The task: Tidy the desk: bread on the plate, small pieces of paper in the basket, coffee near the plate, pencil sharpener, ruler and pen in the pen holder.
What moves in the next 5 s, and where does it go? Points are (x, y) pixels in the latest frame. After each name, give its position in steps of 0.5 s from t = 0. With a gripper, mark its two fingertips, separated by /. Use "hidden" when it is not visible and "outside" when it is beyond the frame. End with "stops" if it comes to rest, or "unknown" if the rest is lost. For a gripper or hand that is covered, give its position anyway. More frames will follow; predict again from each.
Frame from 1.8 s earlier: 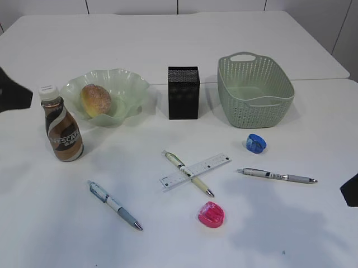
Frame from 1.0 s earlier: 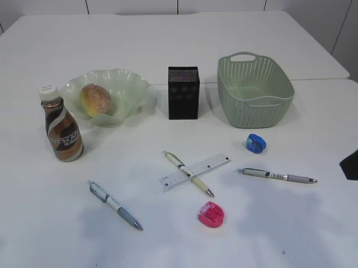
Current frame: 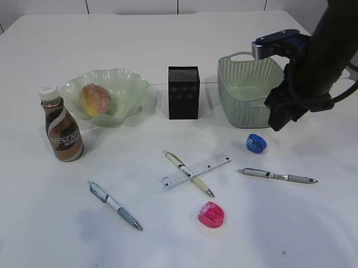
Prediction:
blue pencil sharpener: (256, 143) (256, 143) (256, 143) (256, 143) (256, 144) (254, 140) (242, 125) (219, 97) (196, 68) (181, 58) (183, 65)
robot's right gripper: (274, 126)/(291, 118) (261, 140)/(274, 129) (253, 146)/(265, 134) (249, 143)/(261, 131) (248, 151)/(260, 139) (251, 147)/(255, 143) (238, 127)/(243, 123) (201, 47)/(207, 46) (192, 46)/(198, 46) (176, 57)/(182, 56) (179, 64)/(185, 63)

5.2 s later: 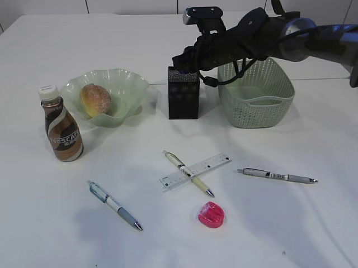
robot's right gripper: (179, 65)/(185, 64) (179, 65)/(185, 64) (174, 66)/(191, 63) (172, 77)/(188, 71) (183, 80)/(197, 74) (204, 75)/(222, 70) (217, 52)/(240, 48) (232, 94)/(257, 86) (234, 168)/(254, 151) (216, 209)/(236, 189) (211, 218)/(229, 199)

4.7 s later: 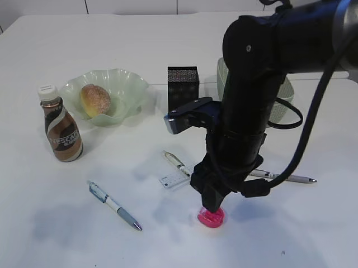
pink pencil sharpener: (211, 214) (211, 214) (211, 214) (211, 214) (211, 215) (211, 215) (212, 215) (208, 207) (205, 198) (187, 162) (174, 112)
robot's right gripper: (208, 210)/(227, 191) (214, 222)/(228, 201) (211, 231)/(221, 206) (204, 220)/(216, 195) (199, 230)/(214, 203) (196, 228)/(211, 201) (199, 237)/(214, 211) (203, 229)/(212, 213) (203, 226)/(212, 210) (177, 173)/(187, 159) (156, 117)/(168, 104)

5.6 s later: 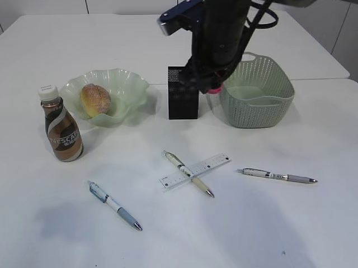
pink pencil sharpener: (212, 84) (214, 65) hidden hidden hidden hidden hidden hidden hidden hidden hidden
robot's right gripper: (204, 88)/(216, 78) (207, 74)/(220, 66) (185, 41)/(198, 33) (176, 63)/(188, 55) (174, 62)/(186, 55) (172, 58)/(184, 51) (170, 64)/(183, 57) (170, 63)/(182, 56) (176, 61)/(188, 54) stops

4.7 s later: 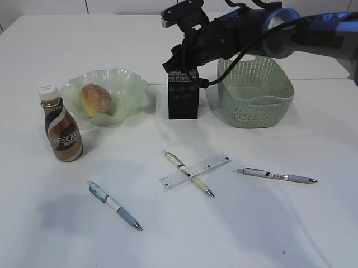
robot's left gripper: outside outside outside outside outside outside outside outside (29, 143)/(47, 147) (91, 100)/(107, 105) (135, 107)/(150, 113)
robot's right gripper: (176, 62)/(188, 54) (175, 62)/(189, 54) (176, 62)/(191, 54) (187, 49)/(203, 41) (210, 68)/(226, 60) (225, 43)/(243, 35) (290, 20)/(311, 14) (319, 24)/(340, 21) (318, 71)/(340, 68) (328, 109)/(349, 105) (354, 103)/outside

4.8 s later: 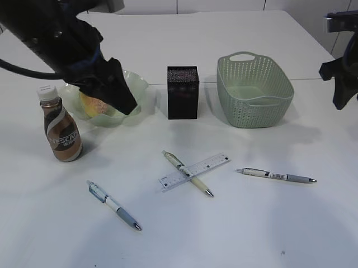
robot's left gripper: (119, 101)/(133, 108) (156, 113)/(171, 121) (173, 128)/(189, 138) (179, 128)/(194, 139) (196, 136)/(211, 147) (199, 149)/(213, 162) (199, 148)/(213, 161) (204, 147)/(217, 160) (199, 159)/(211, 172) stops
robot's right gripper: (339, 105)/outside (352, 101)/outside (351, 101)/outside (349, 99)/outside (349, 99)/outside (347, 99)/outside (350, 98)/outside (355, 96)/outside stops

